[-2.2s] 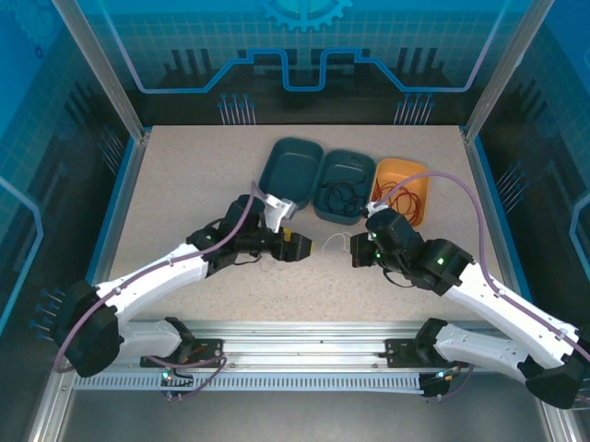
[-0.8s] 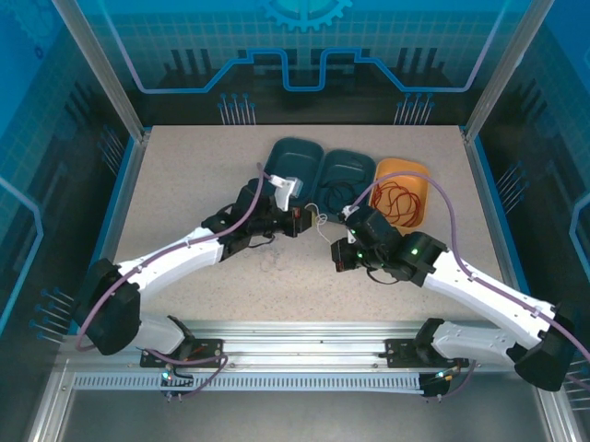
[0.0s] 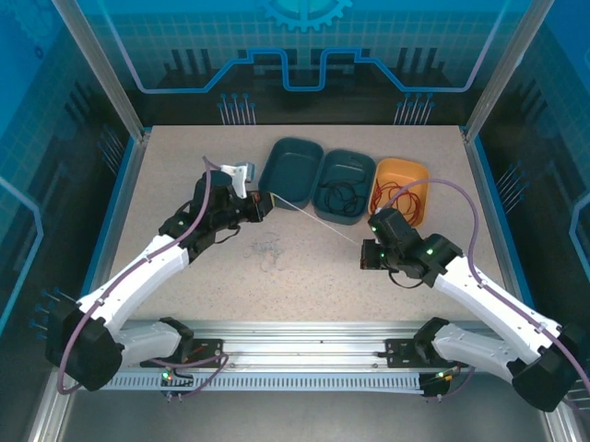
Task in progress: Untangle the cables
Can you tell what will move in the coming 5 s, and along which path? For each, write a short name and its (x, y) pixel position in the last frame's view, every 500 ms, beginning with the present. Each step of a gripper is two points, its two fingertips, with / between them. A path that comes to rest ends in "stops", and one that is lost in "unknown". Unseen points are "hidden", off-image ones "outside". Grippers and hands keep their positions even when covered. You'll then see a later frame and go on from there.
white cable: (315, 219) (281, 210) (299, 178) (308, 161) (304, 166) (298, 179) (293, 184) stops
robot's left gripper: (271, 197)/(272, 197) (276, 191)/(277, 191) (289, 156)/(290, 156) (296, 135)/(297, 135) (294, 150)/(294, 150) (286, 169)/(289, 166) (279, 170)/(294, 159) (256, 180)/(282, 168) (243, 237)/(263, 226) (253, 246)/(260, 240) (255, 251)/(255, 251)
robot's right gripper: (367, 253)/(368, 253) (337, 249)/(367, 249) (353, 240)/(385, 241) (371, 235)/(403, 242) (370, 236)/(402, 243) (366, 238)/(399, 244) (365, 238)/(397, 245) (364, 240)/(397, 246) (354, 245)/(386, 249) (298, 235)/(324, 231) (271, 231)/(291, 227)

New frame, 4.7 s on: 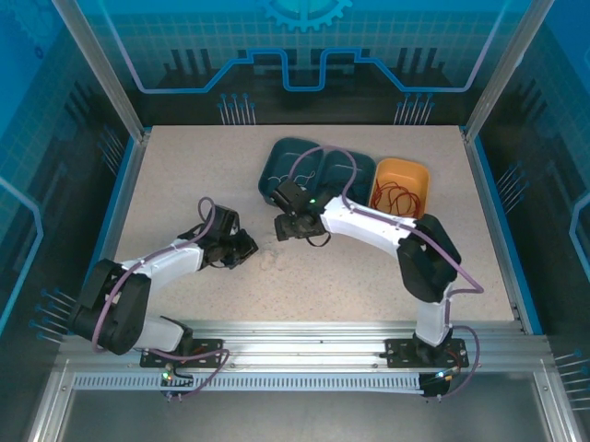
white cable: (265, 251) (265, 251) (264, 252) (261, 252) (261, 251) (263, 251) (264, 248) (265, 239) (263, 187) (255, 171) (250, 169)
white cable: (270, 252) (270, 252) (271, 253) (277, 253) (293, 252) (301, 253) (306, 254) (308, 251) (320, 228) (332, 225) (319, 232)
robot's left gripper: (253, 251)/(255, 249) (256, 251)/(256, 250) (256, 250)/(256, 250) (244, 247)/(245, 247) (236, 247)/(236, 246) (235, 244)/(235, 244) (235, 233)/(236, 233) (234, 204)/(235, 204) (243, 139)/(243, 138) (179, 130)/(179, 130) (219, 147)/(219, 147)
robot's right gripper: (285, 232)/(308, 228) (266, 234)/(283, 230) (269, 240)/(274, 238) (298, 239)/(299, 239) (345, 236)/(346, 235) (377, 240)/(378, 240) (379, 242)/(380, 242) (380, 243)/(381, 243) (390, 250)/(391, 250) (428, 255)/(428, 255) (381, 254)/(391, 256)

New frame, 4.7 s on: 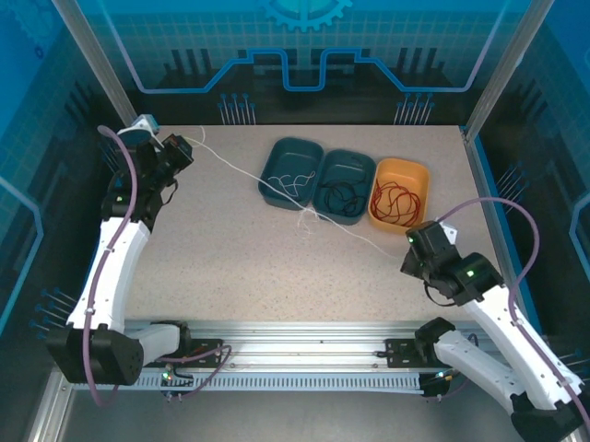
white cable: (249, 175) (251, 163) (253, 150) (253, 126) (253, 102) (247, 104) (262, 103) (275, 98) (282, 113) (288, 138) (294, 162)
white cable: (337, 231) (303, 233) (271, 234) (271, 227) (272, 219) (268, 218) stops
robot's left gripper: (184, 142)/(184, 142) (232, 140)/(232, 140) (242, 97)/(243, 97) (245, 67)/(245, 67) (229, 30)/(229, 30) (223, 22)/(223, 22) (251, 18)/(251, 18) (256, 0)/(257, 0) (261, 2)/(261, 2) (279, 84)/(279, 84) (275, 132)/(276, 132)
robot's right gripper: (419, 258)/(419, 259) (351, 249)/(377, 249) (301, 237)/(330, 227) (270, 219)/(298, 204) (262, 226)/(290, 214) (278, 244)/(306, 235) (316, 246)/(349, 243) (335, 242)/(370, 242) (337, 243)/(371, 244) (338, 245)/(373, 246) (341, 247)/(376, 249)

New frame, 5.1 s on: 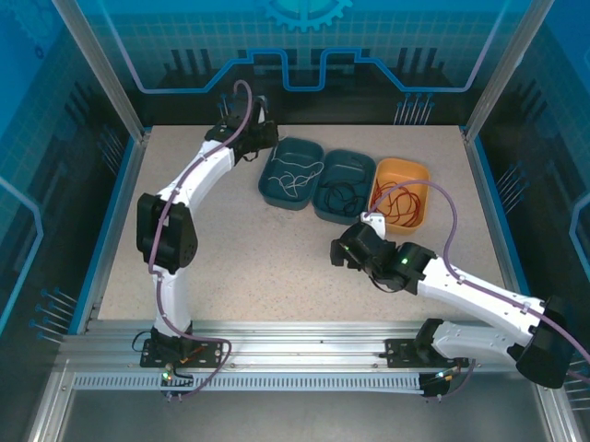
white cable: (266, 218) (266, 218) (266, 218) (266, 218) (266, 218) (266, 218) (266, 218) (266, 218) (268, 218) (280, 221) (288, 234)
robot's left gripper: (272, 135)/(272, 135) (259, 141)/(259, 141) (280, 162)/(280, 162) (277, 170)/(296, 170) (262, 173)/(290, 172) (259, 220)/(284, 217) (258, 215)/(272, 213) (256, 220)/(267, 218) (264, 218)/(270, 217) (269, 223)/(269, 223) (279, 232)/(279, 232)
robot's right gripper: (340, 247)/(376, 248) (339, 248)/(374, 249) (343, 250)/(378, 252) (344, 249)/(379, 252) (344, 249)/(380, 251) (345, 248)/(380, 251) (343, 251)/(379, 253) (331, 245)/(366, 245) (326, 245)/(361, 244) (325, 242)/(351, 241) (297, 235)/(314, 233)

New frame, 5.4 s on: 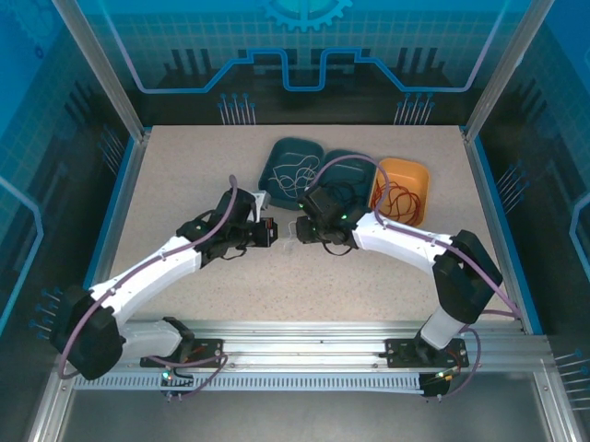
white cable: (288, 236) (293, 207) (299, 179) (305, 149) (300, 154) (298, 160) (297, 167) stops
robot's left gripper: (276, 231)/(276, 231) (260, 180)/(260, 180) (261, 140)/(262, 140) (274, 120)/(274, 120) (279, 125)/(279, 125) (278, 145)/(279, 144) (271, 165)/(286, 162) (235, 163)/(267, 157) (198, 211)/(231, 204) (178, 212)/(211, 207) (193, 207)/(222, 207)
robot's right gripper: (302, 230)/(310, 229) (315, 244)/(327, 243) (329, 250)/(357, 249) (355, 247)/(389, 249) (356, 249)/(391, 252) (356, 249)/(391, 252) (358, 249)/(392, 252) (373, 239)/(409, 241) (388, 224)/(424, 224) (397, 218)/(432, 217) (393, 219)/(425, 216)

